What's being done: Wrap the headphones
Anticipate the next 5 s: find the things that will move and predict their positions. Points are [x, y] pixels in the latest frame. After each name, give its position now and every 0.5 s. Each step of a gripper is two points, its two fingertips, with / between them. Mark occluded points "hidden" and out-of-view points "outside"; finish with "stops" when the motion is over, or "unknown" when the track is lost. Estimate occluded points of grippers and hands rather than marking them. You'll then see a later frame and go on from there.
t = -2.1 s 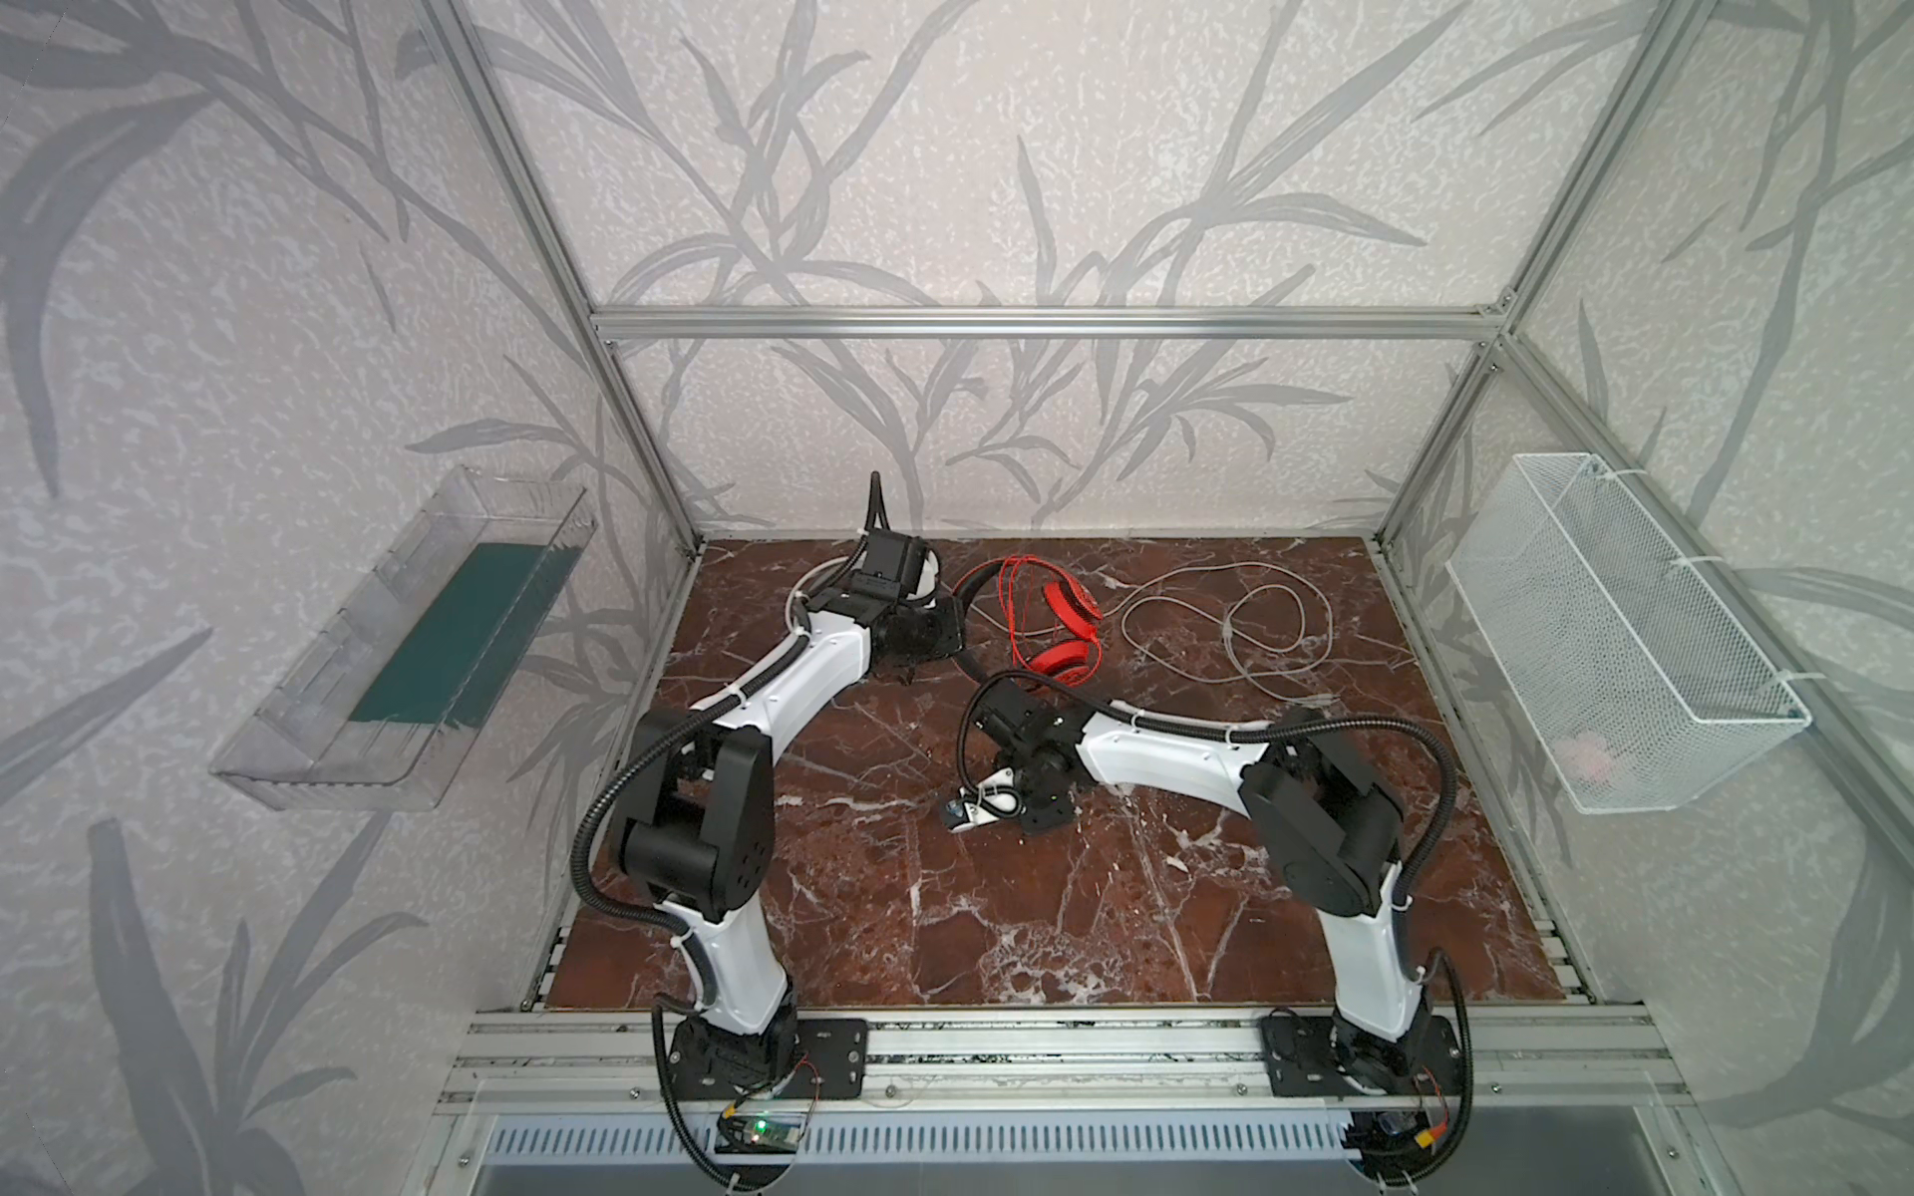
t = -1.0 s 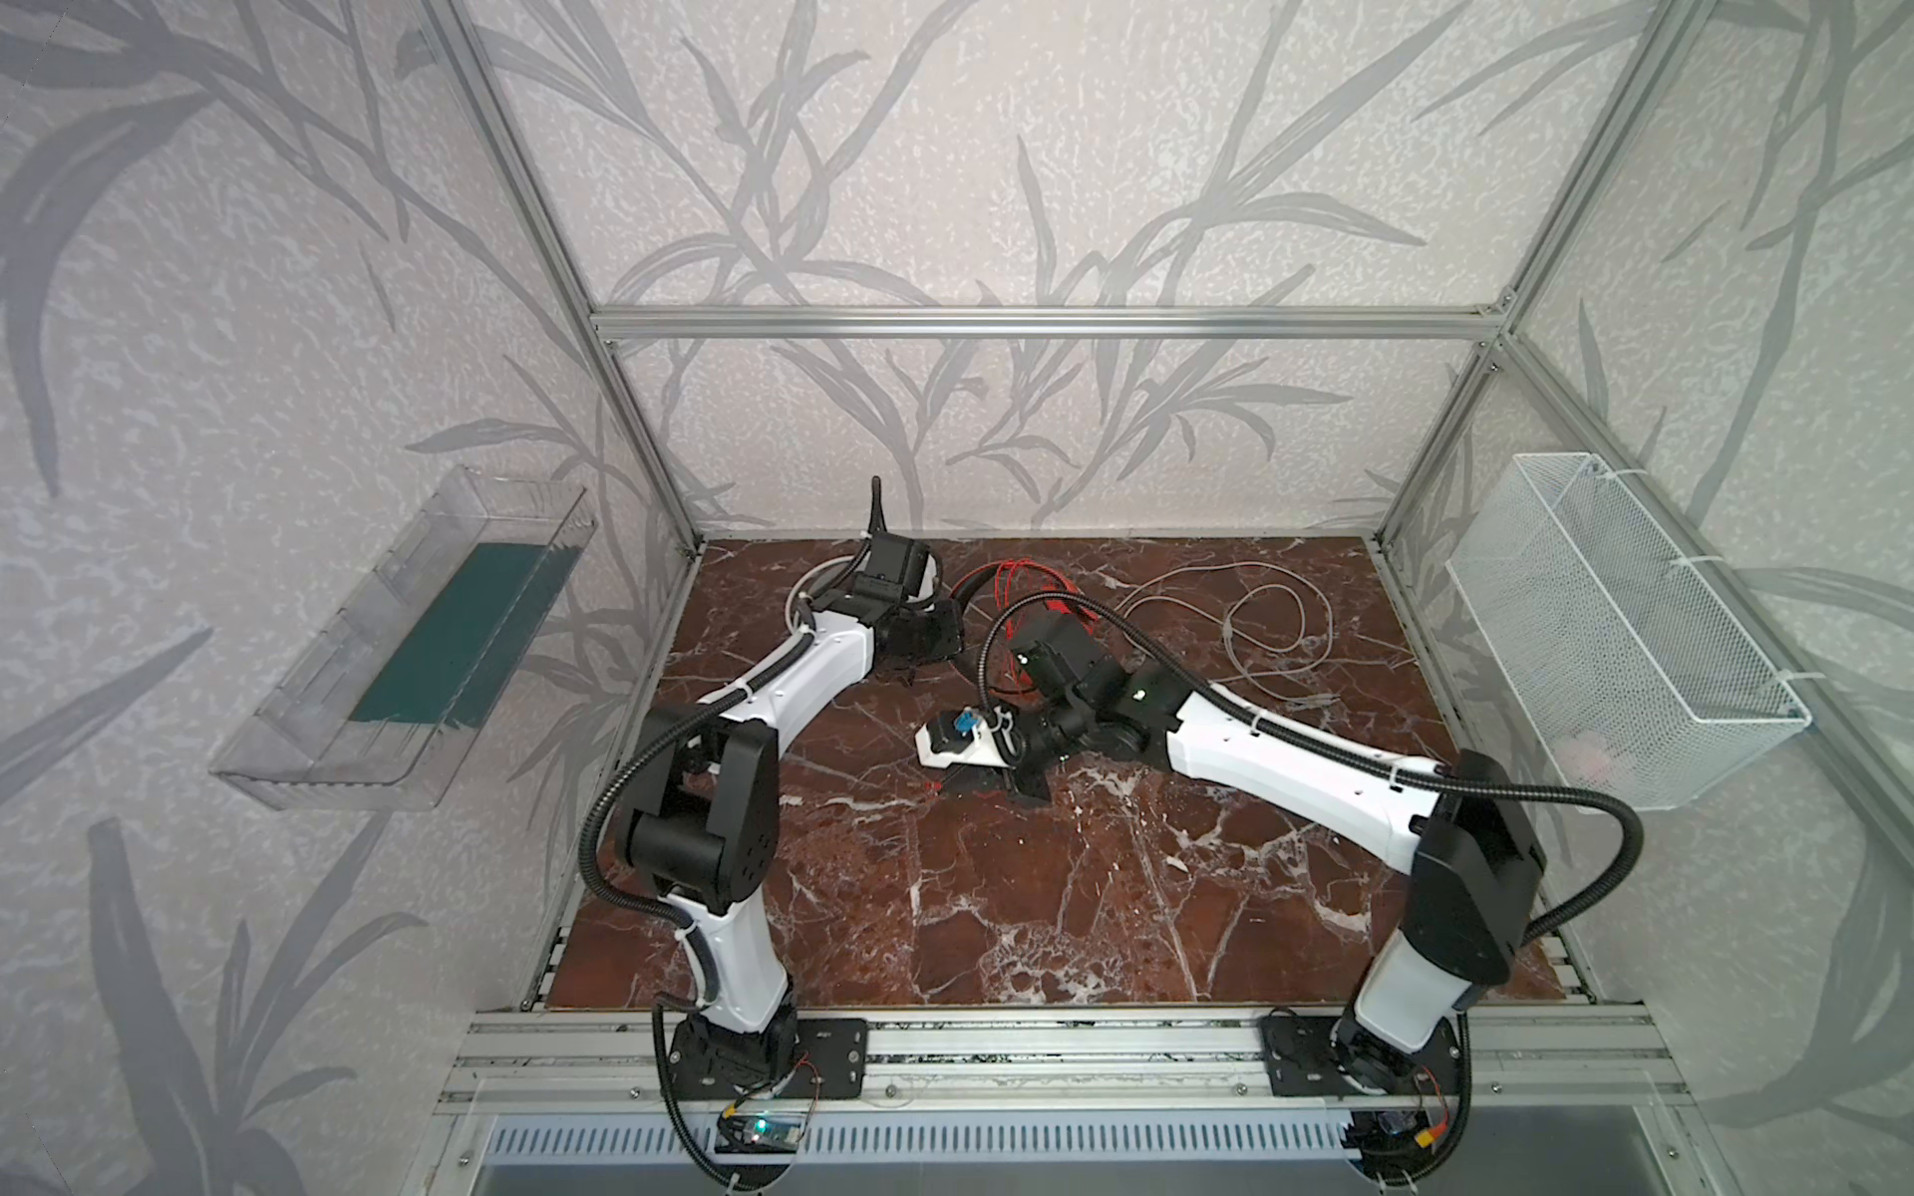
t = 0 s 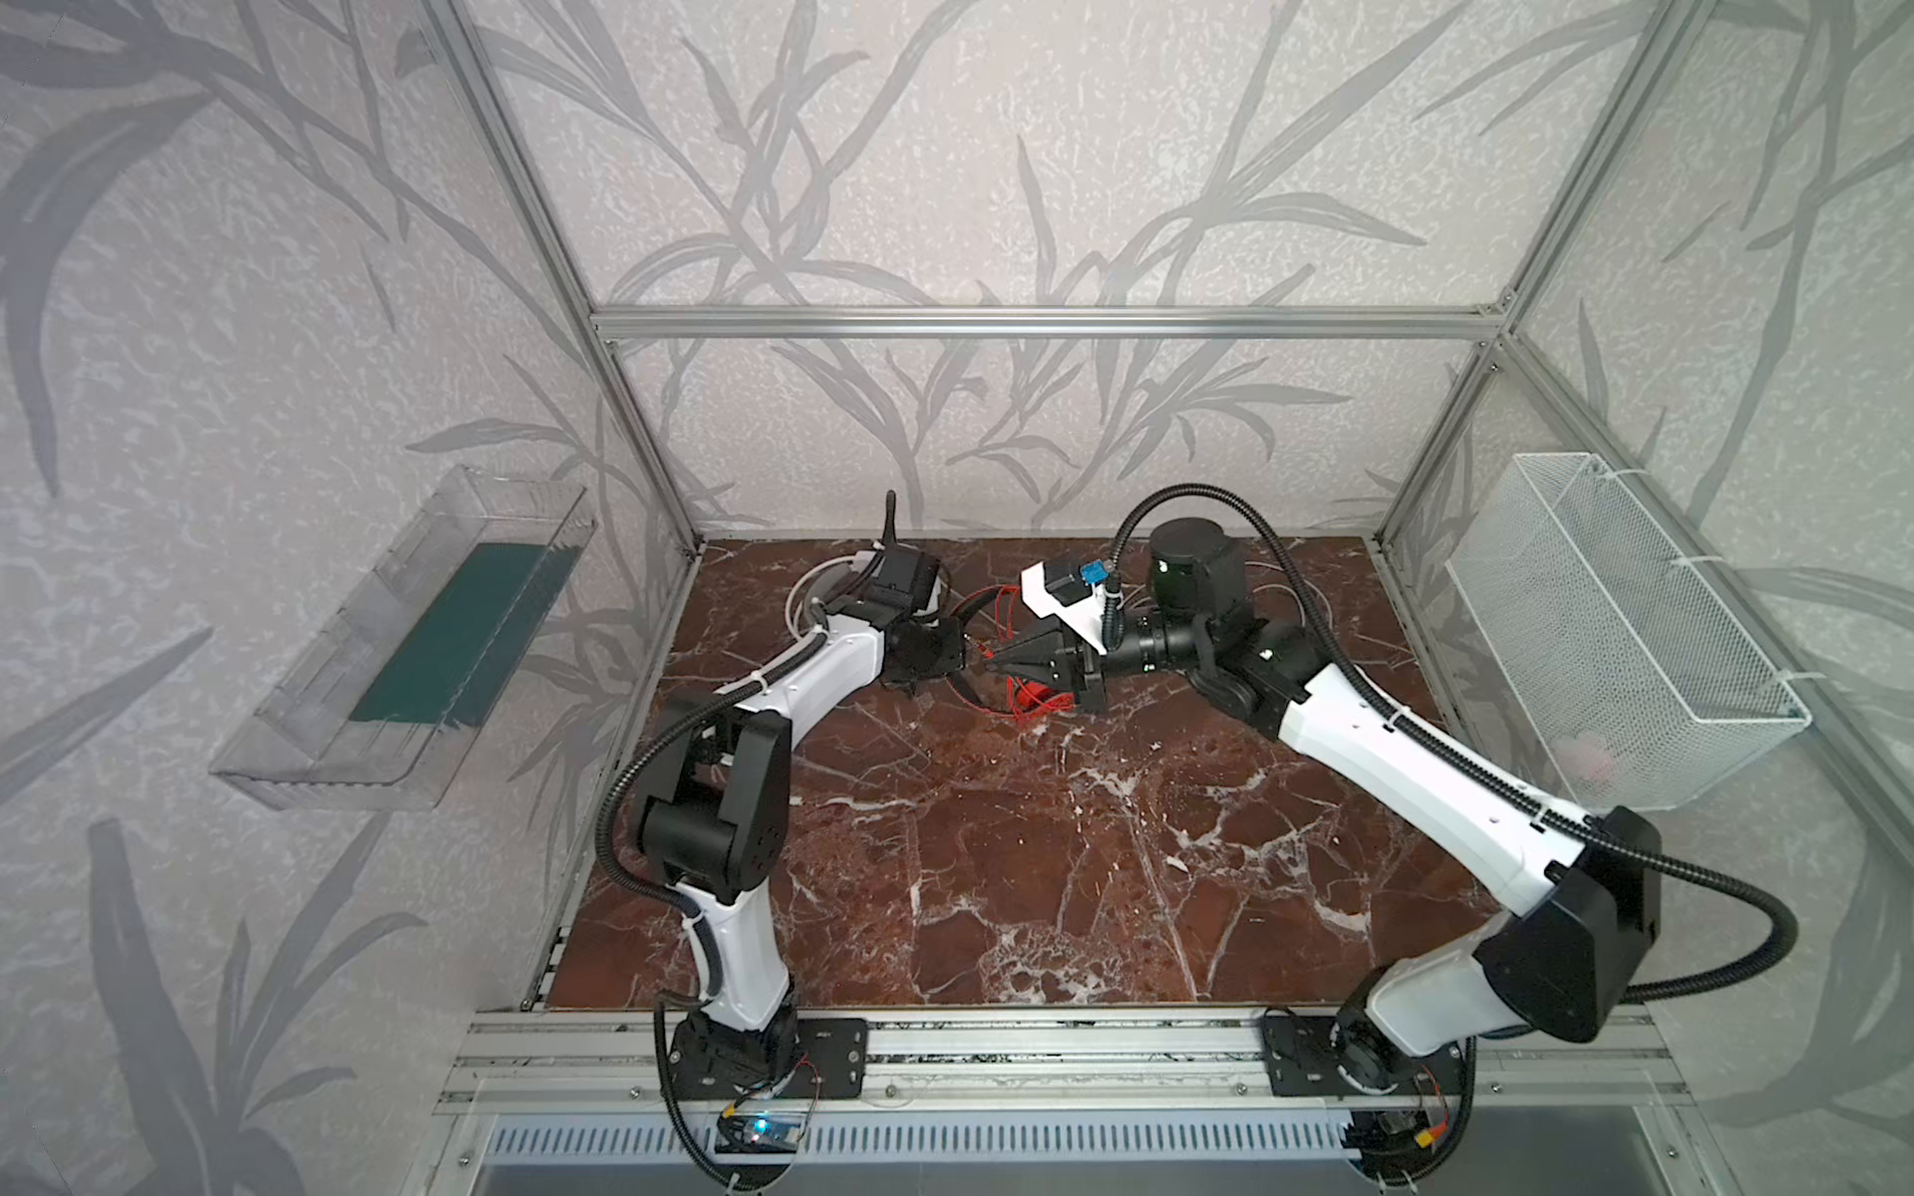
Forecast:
red and black headphones: [1023, 652] [1026, 670] [1032, 678] [1037, 681] [1037, 686] [1034, 694] [1030, 709] [1021, 728] [1011, 748] [1000, 763] [990, 766]
robot's left gripper: [955, 658]/[956, 658] [960, 673]/[961, 673] [963, 682]/[964, 682] [968, 670]/[969, 670] [969, 674]/[970, 674] [971, 680]/[971, 680] [963, 701]/[964, 701] [957, 716]/[957, 716] [944, 736]/[945, 736] [932, 753]/[933, 753] [923, 753]/[924, 753]
robot's right gripper: [990, 662]/[990, 662] [1023, 565]/[1023, 565] [1060, 536]/[1061, 536] [1065, 551]/[1065, 551] [1065, 578]/[1065, 578] [1068, 607]/[1074, 608] [1070, 627]/[1082, 632] [1078, 630]/[1096, 636] [1093, 628]/[1107, 629] [1023, 663]/[1023, 663] [1019, 711]/[1019, 711]

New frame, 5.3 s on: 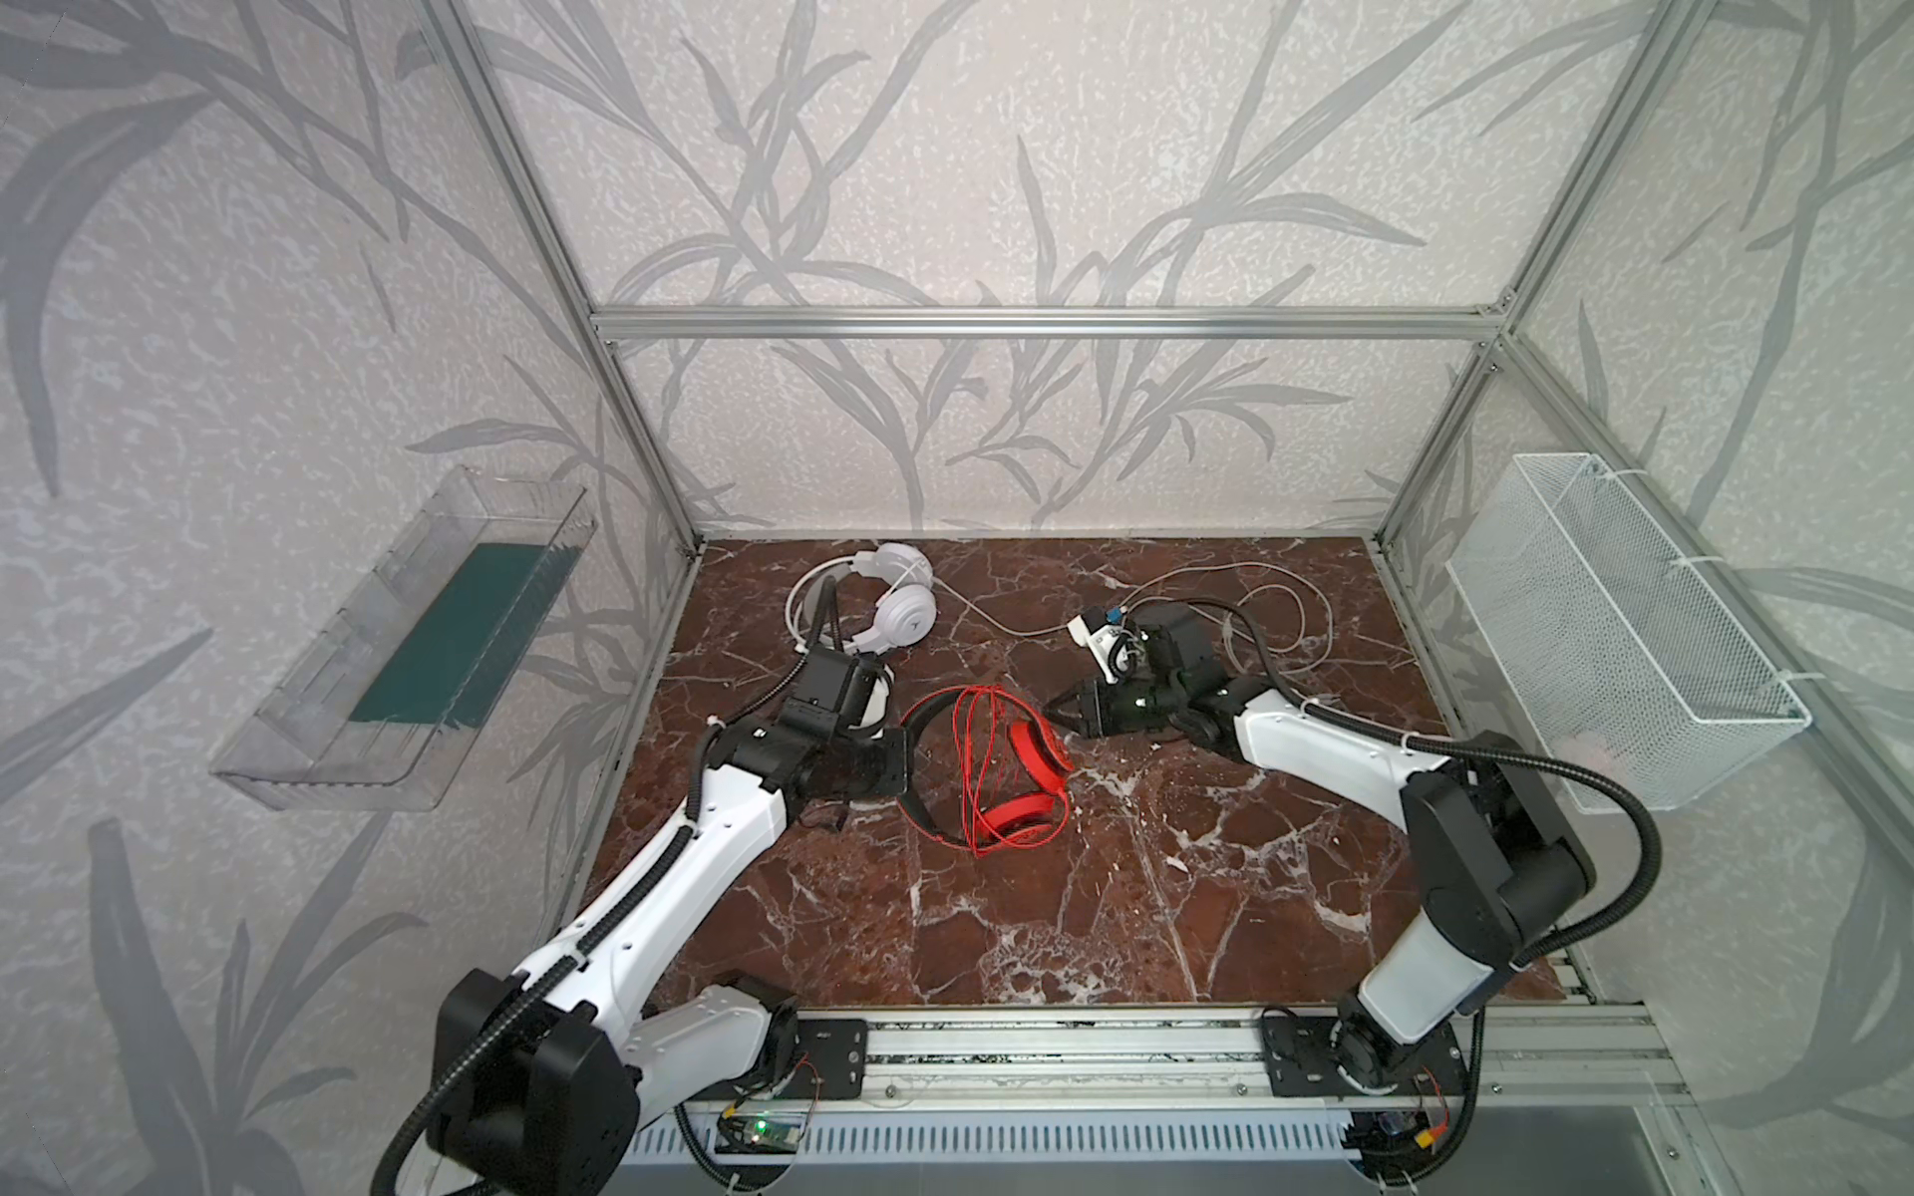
red and black headphones: [984, 768] [963, 800] [954, 828] [954, 816] [954, 801] [950, 795] [945, 789] [925, 781] [907, 780] stops
robot's left gripper: [910, 767]/[911, 767] [881, 799]/[882, 799] [873, 840]/[875, 840] [874, 831]/[875, 830] [881, 816]/[882, 815] [884, 810]/[886, 810] [871, 804]/[881, 802] [850, 800]/[858, 799] [826, 802]/[844, 802] [812, 802]/[851, 801] [809, 777]/[856, 773]
robot's right gripper: [1044, 712]/[1045, 712] [1090, 702]/[1145, 690] [1118, 704]/[1180, 692] stops

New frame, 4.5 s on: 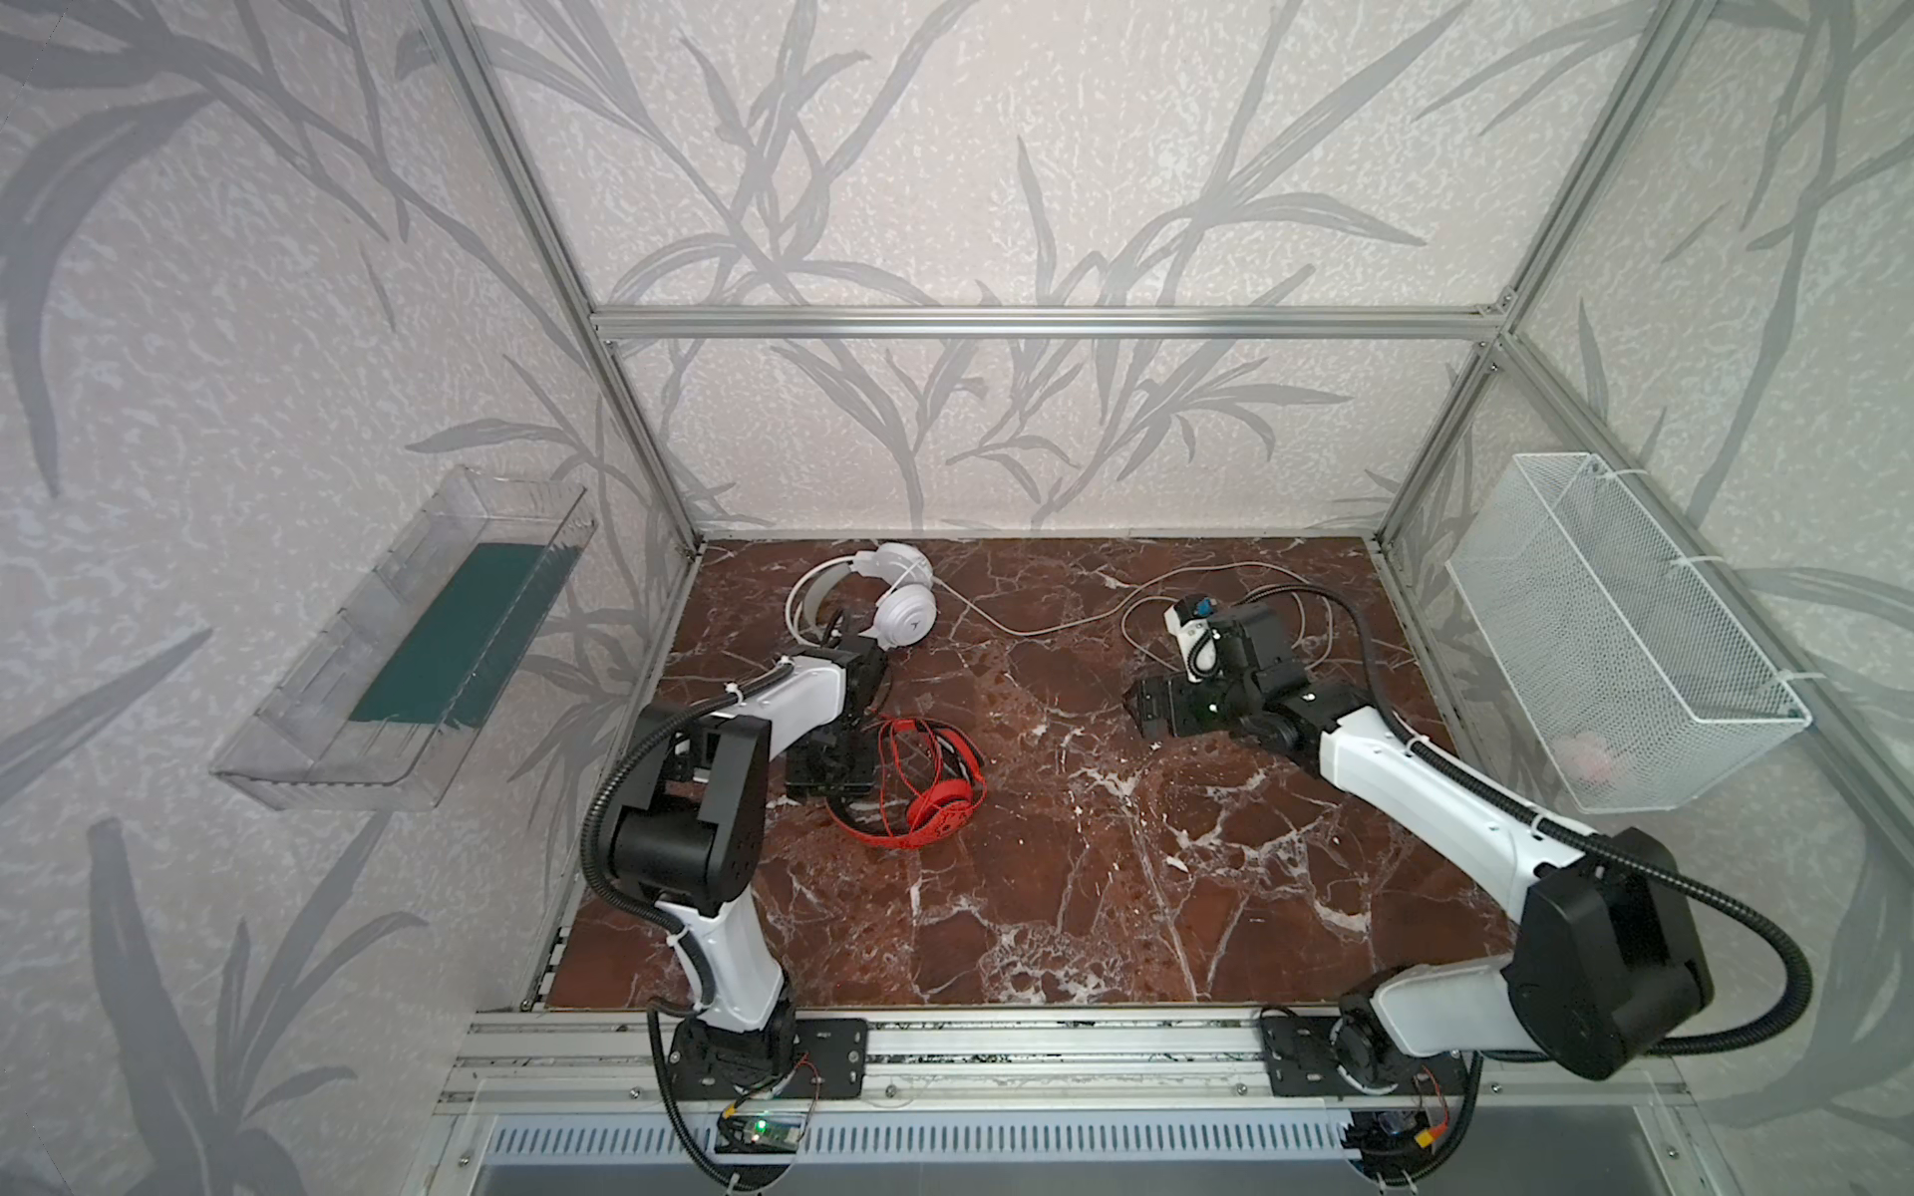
white headphones: [861, 601] [861, 601] [861, 601] [861, 601] [861, 601] [861, 601] [864, 601] [886, 614] [912, 585] [950, 550] [989, 543]
robot's left gripper: [812, 802]/[851, 801] [809, 777]/[856, 773] [780, 689]/[857, 676] [767, 621]/[834, 597] [773, 612]/[826, 590] [788, 626]/[829, 612] [799, 632]/[825, 627] [822, 632]/[822, 632] [840, 610]/[841, 609] [878, 551]/[878, 551] [917, 553]/[918, 553]
robot's right gripper: [1126, 699]/[1188, 689] [1124, 700]/[1186, 689] [1124, 695]/[1186, 682] [1126, 692]/[1189, 680] [1129, 687]/[1192, 676] [1128, 678]/[1191, 668] [1128, 679]/[1191, 669] [1129, 678]/[1192, 668] [1132, 682]/[1196, 670] [1191, 666]/[1258, 655] [1201, 676]/[1265, 654]

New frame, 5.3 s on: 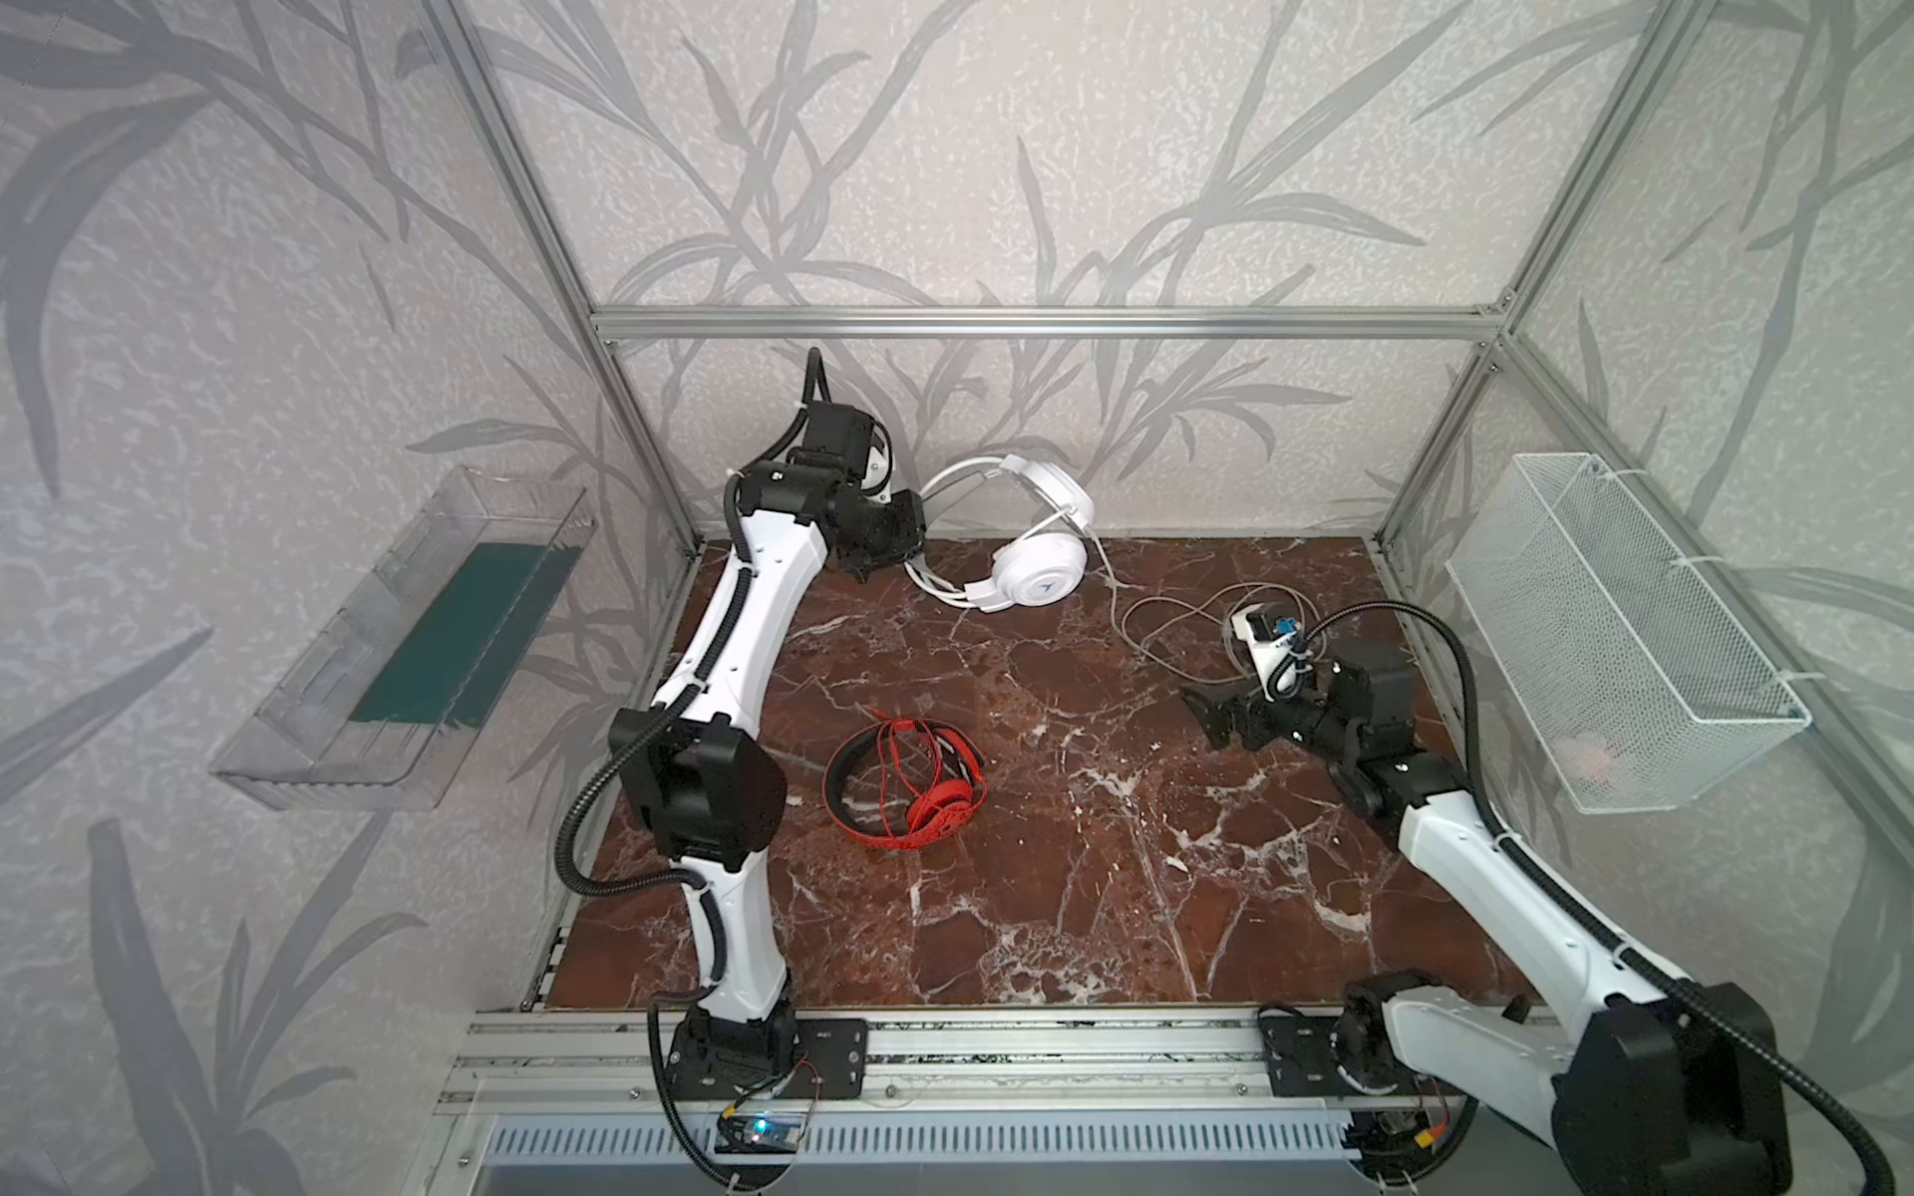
white headphones: [1002, 532] [1011, 527] [1018, 522] [1019, 518] [1014, 513] [1008, 509] [1002, 502] [999, 523] [995, 509] [992, 494] [989, 477]
robot's left gripper: [926, 545]/[926, 544] [935, 544]/[935, 544] [940, 537]/[940, 537] [939, 531]/[939, 531] [937, 528]/[938, 528] [930, 525]/[930, 525] [921, 527]/[921, 526] [910, 540]/[911, 540] [901, 545]/[901, 545] [898, 515]/[898, 515] [895, 496]/[896, 496]
robot's right gripper: [1183, 689]/[1239, 654] [1139, 660]/[1184, 620] [1106, 637]/[1151, 606] [1111, 624]/[1125, 616] [1114, 634]/[1114, 633] [1109, 677]/[1109, 676] [1119, 716]/[1119, 715] [1086, 758]/[1086, 757] [1079, 774]/[1081, 769] [1081, 779]/[1084, 773] [1065, 792]/[1072, 776]

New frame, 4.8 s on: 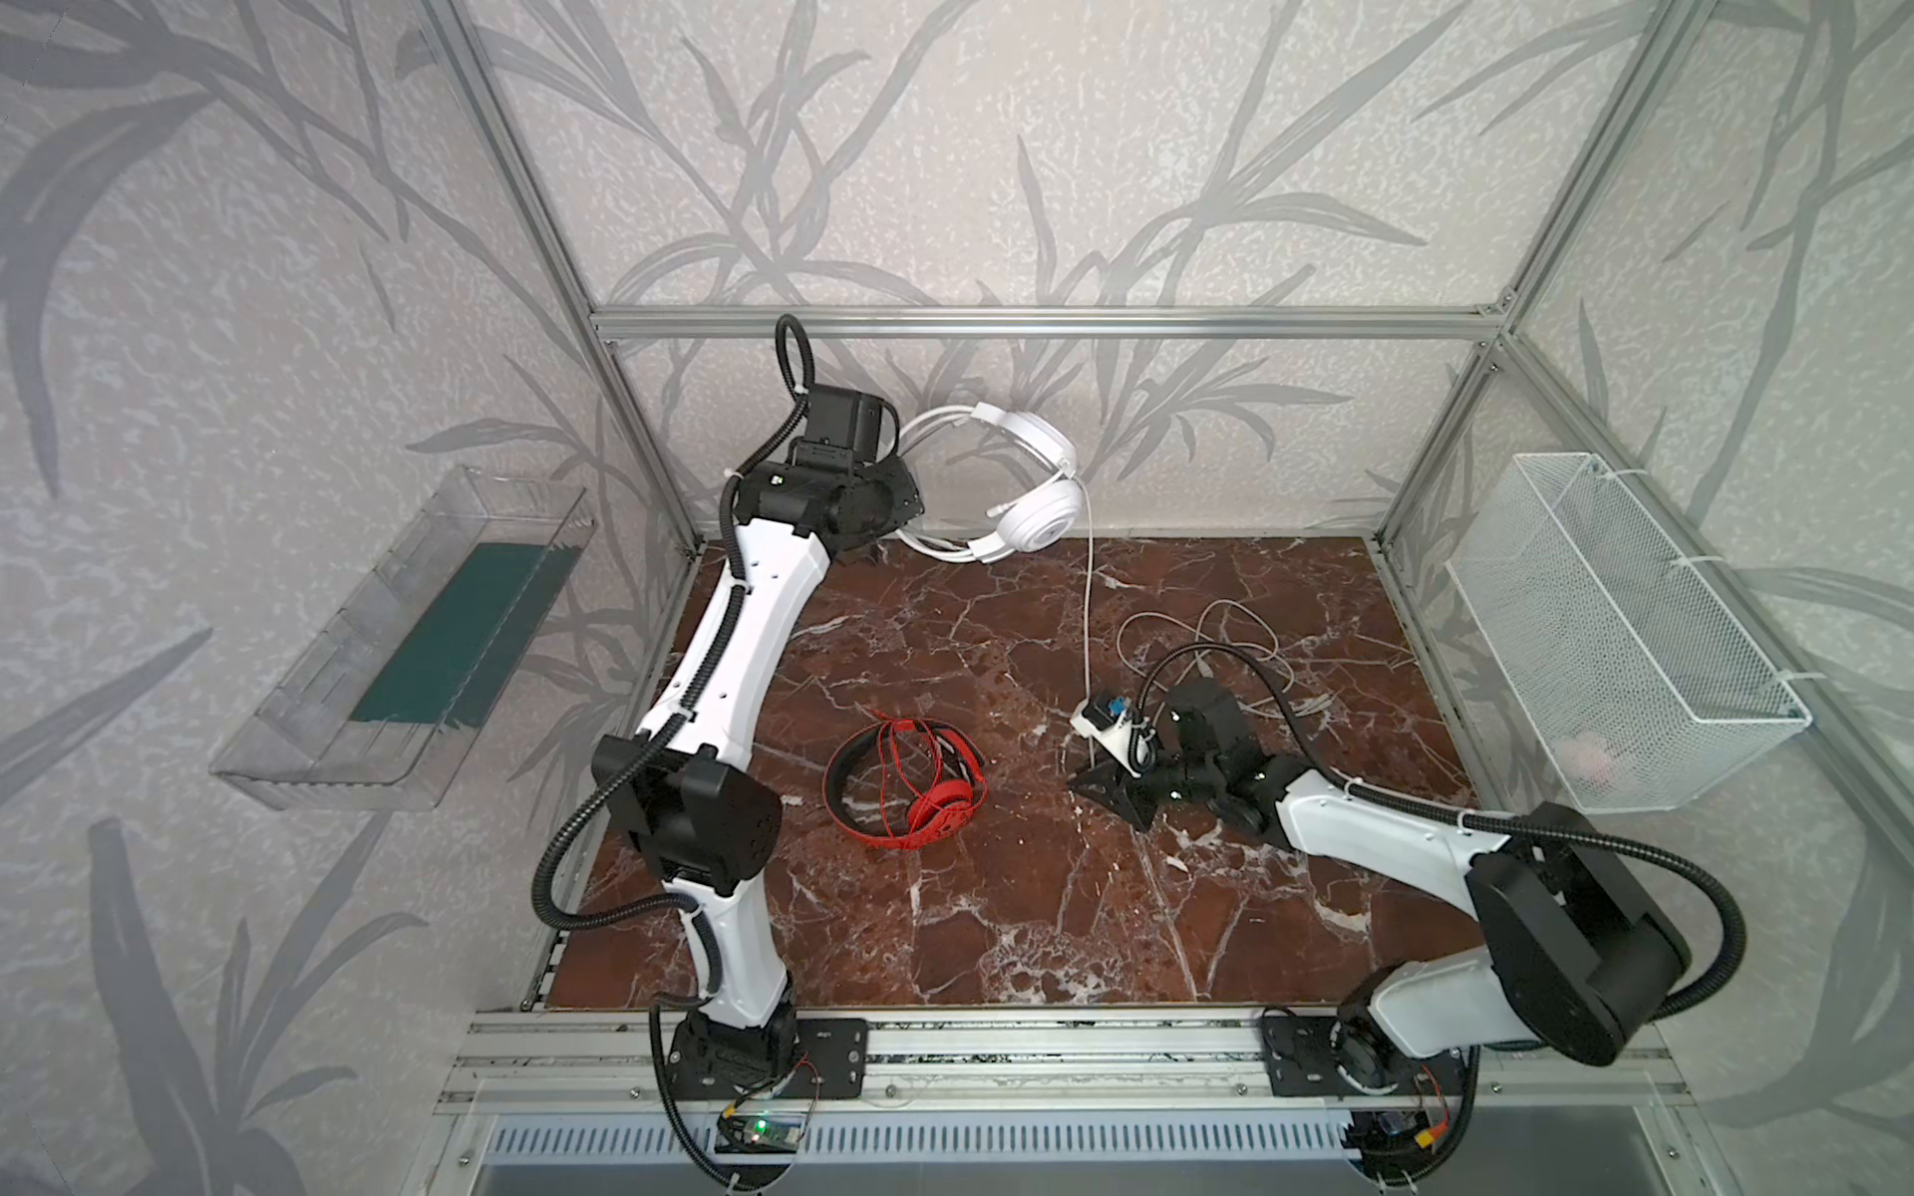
white headphones: [990, 481] [987, 471] [984, 457] [982, 468] [979, 485] [976, 500] [977, 507] [990, 523] [999, 547] [1002, 580] [1005, 611]
robot's left gripper: [896, 503]/[896, 502] [893, 493]/[893, 493] [887, 480]/[887, 479] [880, 476]/[880, 476] [880, 507]/[880, 507] [879, 525]/[879, 525] [884, 530]/[884, 530] [903, 537]/[904, 537] [915, 551]/[915, 551] [922, 565]/[922, 565] [934, 582]/[934, 582]
robot's right gripper: [1070, 785]/[1076, 774] [1059, 805]/[1069, 784] [1063, 815]/[1078, 786] [1071, 810]/[1084, 788] [1090, 801]/[1090, 800] [1054, 805]/[1054, 803] [1032, 805]/[1032, 803] [1012, 770]/[1012, 768] [1040, 741]/[1040, 740] [1038, 708]/[1038, 707] [1060, 690]/[1060, 689]

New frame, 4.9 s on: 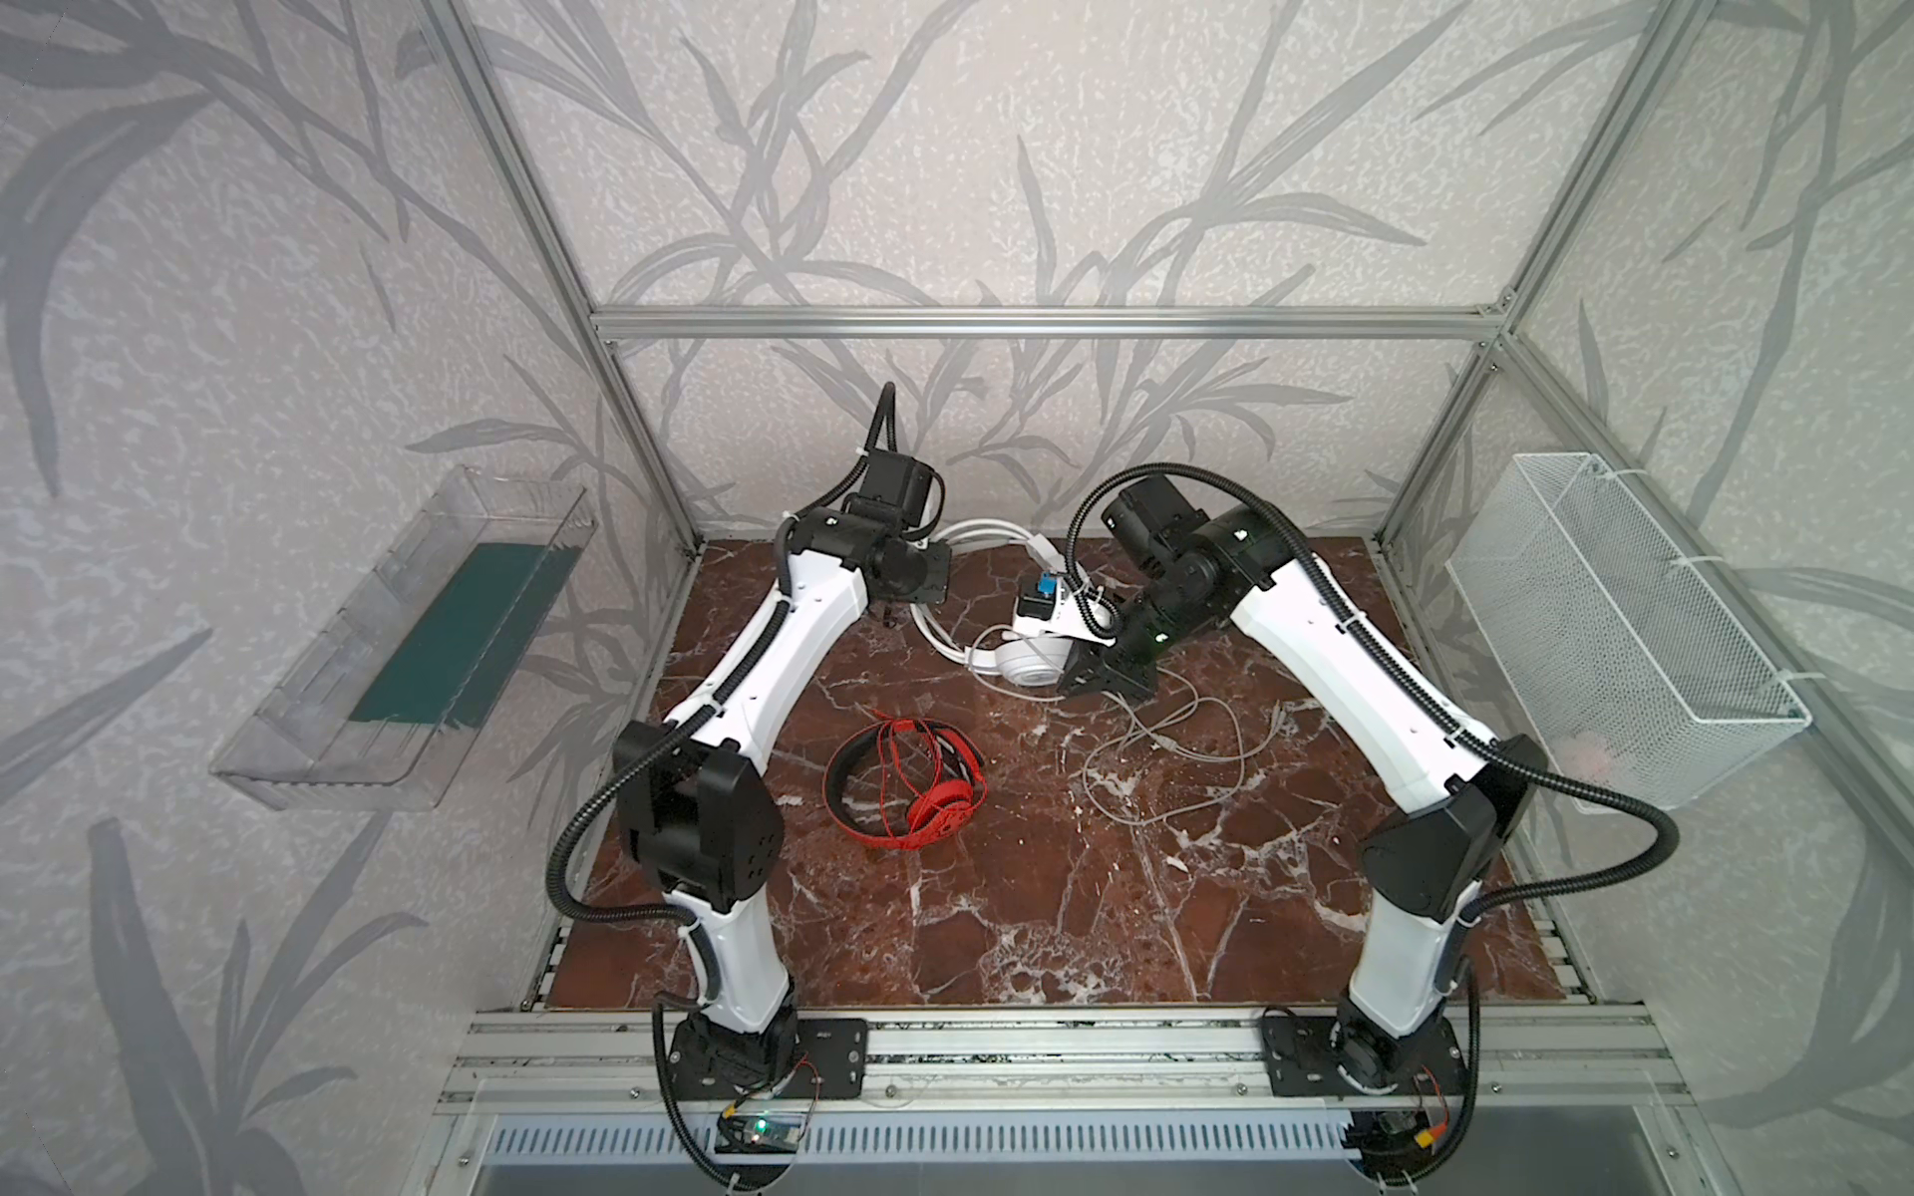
white headphones: [1002, 604] [1017, 637] [1028, 650] [1035, 658] [1041, 658] [1050, 658] [1062, 646] [1071, 631] [1077, 613] stops
robot's left gripper: [928, 578]/[929, 578] [946, 607]/[947, 607] [957, 612]/[957, 612] [966, 617]/[966, 617] [975, 618]/[975, 618] [986, 617]/[986, 617] [997, 610]/[998, 610] [1003, 603]/[1003, 603] [1008, 588]/[1008, 588] stops
robot's right gripper: [1059, 692]/[1059, 691] [1075, 661]/[1075, 659] [1084, 636]/[1084, 635] [1094, 602]/[1094, 601] [1099, 586]/[1099, 585] [1087, 633]/[1094, 627] [1095, 646]/[1109, 639] [1093, 654]/[1115, 650] [1093, 668]/[1115, 670] [1079, 677]/[1102, 679] [1091, 674]/[1118, 665]

